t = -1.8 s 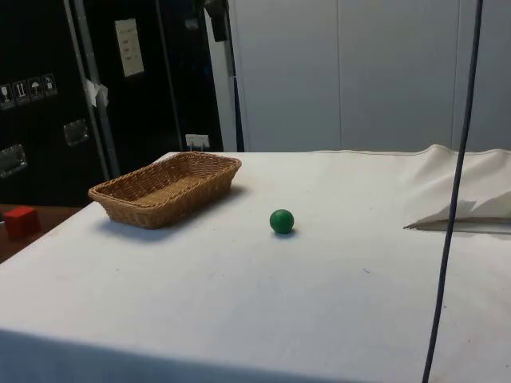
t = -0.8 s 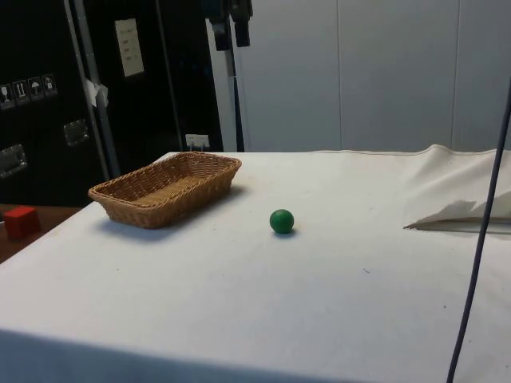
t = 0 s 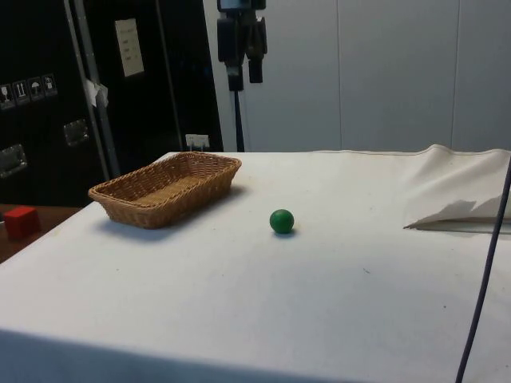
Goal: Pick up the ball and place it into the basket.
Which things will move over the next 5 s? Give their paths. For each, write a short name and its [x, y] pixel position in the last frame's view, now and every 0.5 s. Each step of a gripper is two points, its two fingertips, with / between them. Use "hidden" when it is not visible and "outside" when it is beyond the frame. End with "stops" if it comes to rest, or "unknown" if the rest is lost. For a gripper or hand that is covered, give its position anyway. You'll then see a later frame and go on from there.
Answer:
black robot gripper: [236, 89]/[256, 81] [246, 109]/[263, 99] [255, 128]/[271, 116] [264, 147]/[278, 133] [271, 168]/[284, 153] [276, 189]/[289, 172] [278, 208]/[292, 188] [276, 223]/[291, 202] [273, 235]/[288, 211] stops

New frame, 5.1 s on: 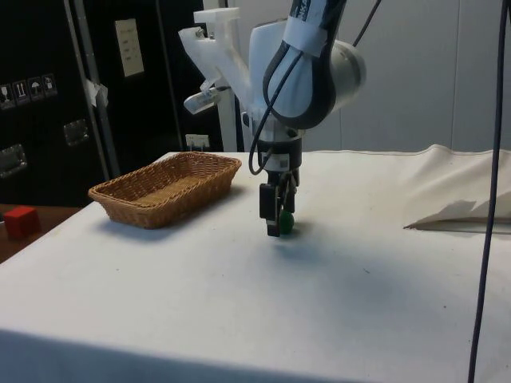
green ball: [282, 221] [282, 221] [282, 222] [270, 204] [257, 186] [239, 164] [213, 146] [188, 144] [165, 147] [162, 156] [164, 164]
black robot gripper: [273, 235]/[288, 211] [274, 235]/[288, 213] [278, 235]/[285, 223] [265, 216]/[273, 204] [251, 198]/[260, 186] [233, 176]/[242, 165] [206, 157]/[216, 147] [182, 155]/[192, 145] [159, 158]/[170, 148] [156, 166]/[167, 156] [158, 174]/[169, 164]

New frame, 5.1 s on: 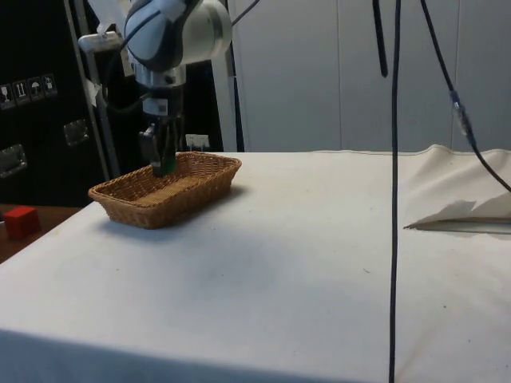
green ball: [164, 165] [163, 184] [162, 194] stops
black robot gripper: [158, 176]/[169, 166] [157, 193]/[168, 184] [154, 199]/[172, 184] [152, 186]/[174, 169] [150, 168]/[175, 151] [157, 143]/[181, 128] [171, 116]/[194, 104] [189, 96]/[209, 86] [207, 93]/[222, 82] [215, 98]/[228, 86] [215, 102]/[228, 89]

